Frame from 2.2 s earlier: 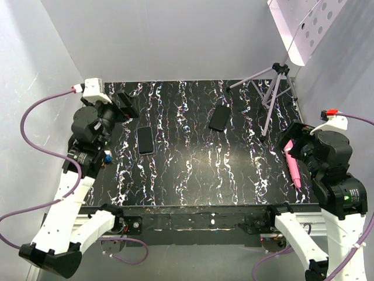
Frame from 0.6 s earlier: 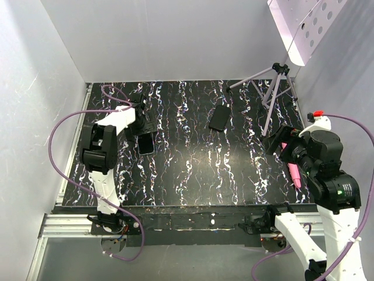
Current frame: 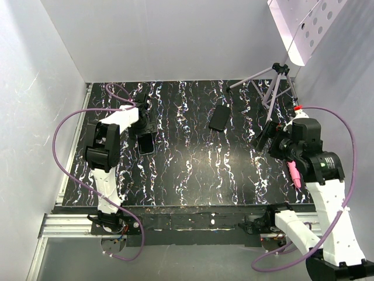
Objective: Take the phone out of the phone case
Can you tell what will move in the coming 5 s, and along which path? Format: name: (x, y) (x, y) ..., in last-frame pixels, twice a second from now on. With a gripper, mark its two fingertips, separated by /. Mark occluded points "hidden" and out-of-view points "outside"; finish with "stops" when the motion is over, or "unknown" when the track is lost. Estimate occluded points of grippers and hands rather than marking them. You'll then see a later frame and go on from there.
black smartphone: (146, 140) (152, 143) (167, 149) (179, 152) (186, 157) (197, 152) (206, 148) (207, 147) (209, 145) (209, 144) (208, 156)
clear phone case: (146, 140) (152, 143) (167, 150) (179, 153) (186, 158) (197, 153) (206, 148) (207, 147) (209, 145) (209, 144) (208, 156)
robot's left gripper: (138, 140)/(152, 137) (143, 141)/(156, 137) (164, 149)/(175, 142) (177, 149)/(187, 142) (183, 155)/(194, 149) (176, 138)/(191, 135) (186, 165)/(194, 161) (197, 161)/(199, 160) (199, 166)/(201, 165) (203, 164)/(204, 162) (204, 166)/(204, 166)
robot's right gripper: (252, 143)/(272, 150) (247, 149)/(265, 157) (203, 164)/(218, 168) (181, 154)/(194, 156) (187, 159)/(189, 159) (192, 160)/(193, 160) (207, 152)/(208, 152) (208, 151)/(209, 152) (210, 148)/(210, 148) (209, 148)/(209, 148) (208, 150)/(211, 152)

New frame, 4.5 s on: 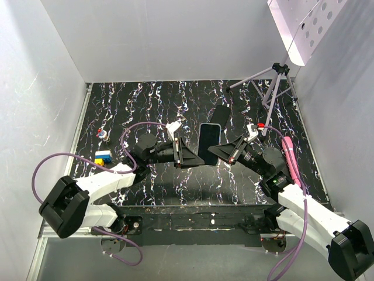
black smartphone: (209, 144) (208, 157) (208, 168) (207, 169) (209, 164) (211, 161) (210, 159) (209, 157) (210, 152) (212, 146) (212, 144)
clear phone case: (209, 144) (208, 157) (208, 168) (207, 169) (209, 164) (211, 161) (210, 159) (209, 157) (210, 152) (212, 146) (212, 144)
robot's left gripper: (203, 163)/(204, 162) (204, 166)/(204, 166) (195, 183)/(195, 183) (195, 184)/(195, 184) (193, 178)/(195, 178) (194, 172)/(194, 172) (194, 174)/(194, 174) (194, 172)/(193, 173) (197, 169)/(197, 170) (200, 164)/(199, 165) (199, 162)/(199, 163)
robot's right gripper: (209, 148)/(209, 148) (207, 150)/(212, 152) (208, 161)/(211, 160) (209, 163)/(209, 163) (212, 153)/(212, 153) (213, 154)/(213, 154) (213, 153)/(213, 153) (209, 149)/(209, 150) (206, 139)/(205, 140) (206, 131)/(205, 133) (207, 129)/(206, 131)

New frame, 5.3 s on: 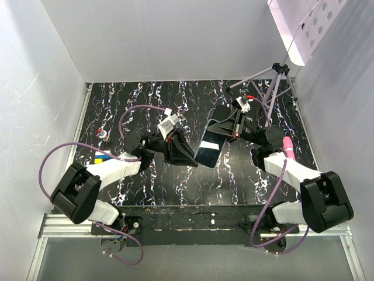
black smartphone: (212, 143) (210, 141) (211, 143) (212, 145) (206, 150) (209, 157) (203, 167) (204, 165) (206, 154) (208, 144) (207, 140)
clear phone case: (212, 143) (210, 141) (211, 144) (212, 145) (206, 150) (209, 157) (203, 167) (204, 165) (206, 154) (208, 144) (207, 140)
robot's left gripper: (199, 162)/(198, 163) (200, 159)/(199, 160) (197, 149)/(198, 151) (187, 151)/(186, 155) (201, 153)/(202, 153) (206, 161)/(206, 161) (199, 171)/(199, 171) (201, 169)/(201, 169) (188, 163)/(190, 165) (194, 159)/(194, 158) (197, 158)/(197, 158)
robot's right gripper: (207, 129)/(206, 130) (201, 127)/(200, 129) (202, 127)/(201, 129) (207, 127)/(207, 127) (198, 135)/(199, 135) (204, 141)/(207, 141) (208, 156)/(209, 155) (204, 162)/(204, 162) (211, 150)/(212, 150) (211, 140)/(212, 140) (210, 136)/(211, 137)

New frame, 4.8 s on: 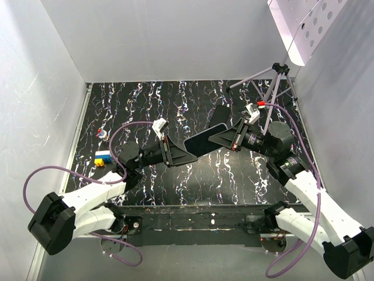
robot's left gripper: (197, 158)/(196, 158) (199, 160)/(199, 160) (196, 162)/(196, 163) (194, 161)/(194, 163) (197, 158)/(197, 158) (197, 157)/(197, 156) (194, 157)/(194, 157) (178, 160)/(182, 165) (189, 166)/(189, 166) (191, 163)/(190, 162) (192, 163)/(191, 162)
robot's right gripper: (210, 138)/(211, 138) (210, 136)/(211, 136) (207, 136)/(207, 136) (204, 136)/(203, 136) (204, 131)/(203, 132) (203, 131)/(203, 132) (205, 132)/(204, 133) (214, 138)/(215, 138) (211, 142)/(212, 143) stops

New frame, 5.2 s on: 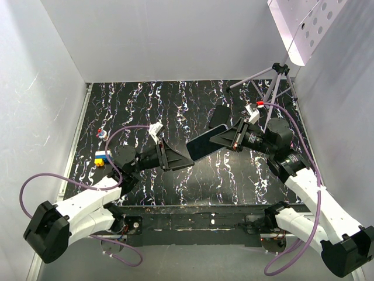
black smartphone: (210, 143) (209, 144) (211, 141) (210, 142) (211, 141) (212, 143) (210, 149) (206, 147) (205, 147) (202, 141) (197, 137)
robot's left gripper: (194, 162)/(193, 161) (193, 163)/(192, 161) (194, 163)/(193, 161) (195, 162)/(194, 160) (197, 160)/(196, 157) (198, 159)/(197, 156) (197, 153)/(196, 150) (199, 147)/(198, 145) (199, 146)/(199, 146) (194, 141)/(194, 141) (191, 137)/(191, 137)
robot's right gripper: (211, 139)/(211, 140) (212, 139)/(213, 140) (212, 136)/(213, 137) (211, 139)/(212, 140) (212, 137)/(212, 138) (213, 138)/(213, 138) (211, 145)/(212, 146) (208, 143)/(208, 144) (206, 143)/(208, 145) (200, 153)/(203, 153) (194, 150)/(197, 151)

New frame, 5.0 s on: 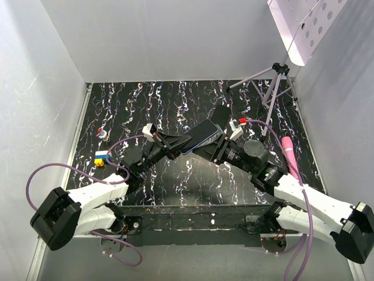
black smartphone: (197, 136) (194, 139) (164, 136) (150, 133) (141, 130) (141, 130) (141, 130) (144, 130) stops
clear phone case: (203, 141) (201, 165) (201, 165) (201, 165) (201, 165) hidden hidden (201, 165) stops
robot's left gripper: (191, 137)/(190, 137) (187, 139)/(187, 138) (162, 134)/(162, 134) (143, 126)/(143, 126) (137, 126)/(137, 126) (137, 133)/(137, 128) (137, 138)/(142, 121) (142, 132)/(153, 118) (147, 129)/(162, 119) (149, 126)/(163, 117) (146, 125)/(160, 115)
robot's right gripper: (194, 150)/(197, 151) (202, 148)/(203, 148) (211, 174)/(221, 175) (202, 180)/(211, 181) (194, 182)/(202, 182) (174, 183)/(181, 183) (168, 183)/(176, 182) (165, 178)/(172, 178) (195, 175)/(202, 176) (189, 162)/(196, 163) (186, 166)/(193, 167)

